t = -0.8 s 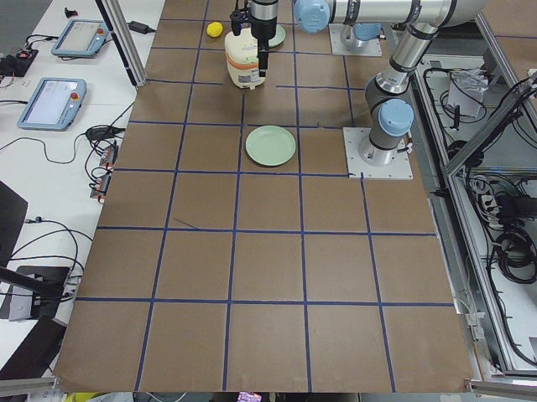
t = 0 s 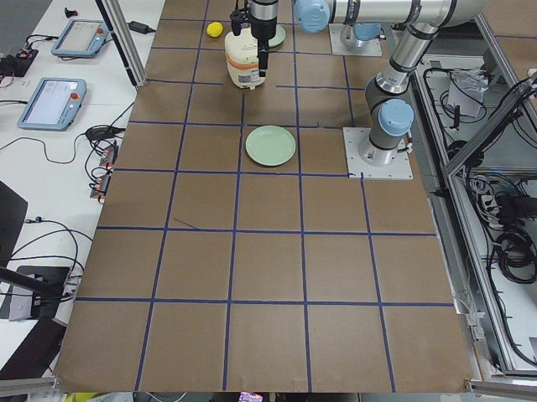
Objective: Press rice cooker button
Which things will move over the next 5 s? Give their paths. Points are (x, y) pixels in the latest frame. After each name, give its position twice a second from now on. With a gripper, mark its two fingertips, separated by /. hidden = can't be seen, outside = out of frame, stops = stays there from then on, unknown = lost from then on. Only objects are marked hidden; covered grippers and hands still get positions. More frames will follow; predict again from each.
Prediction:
left gripper: (254, 25)/(254, 23) (254, 25)/(254, 23) (254, 26)/(254, 23) (254, 27)/(254, 25) (254, 28)/(254, 26) (254, 30)/(254, 28) (254, 32)/(254, 31) (254, 35)/(254, 33) (254, 36)/(254, 34) stops

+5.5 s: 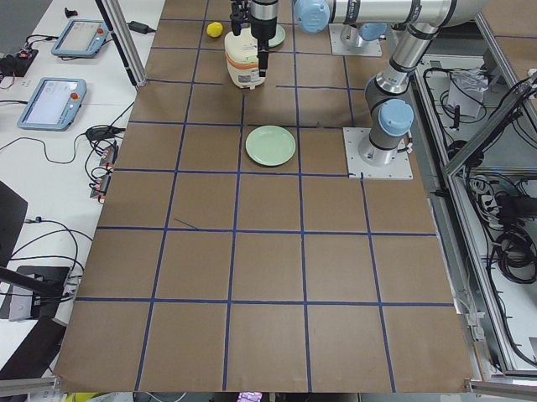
left gripper: (254, 40)/(254, 39) (254, 39)/(254, 37) (254, 37)/(254, 35) (254, 35)/(254, 34) (254, 29)/(254, 28) stops

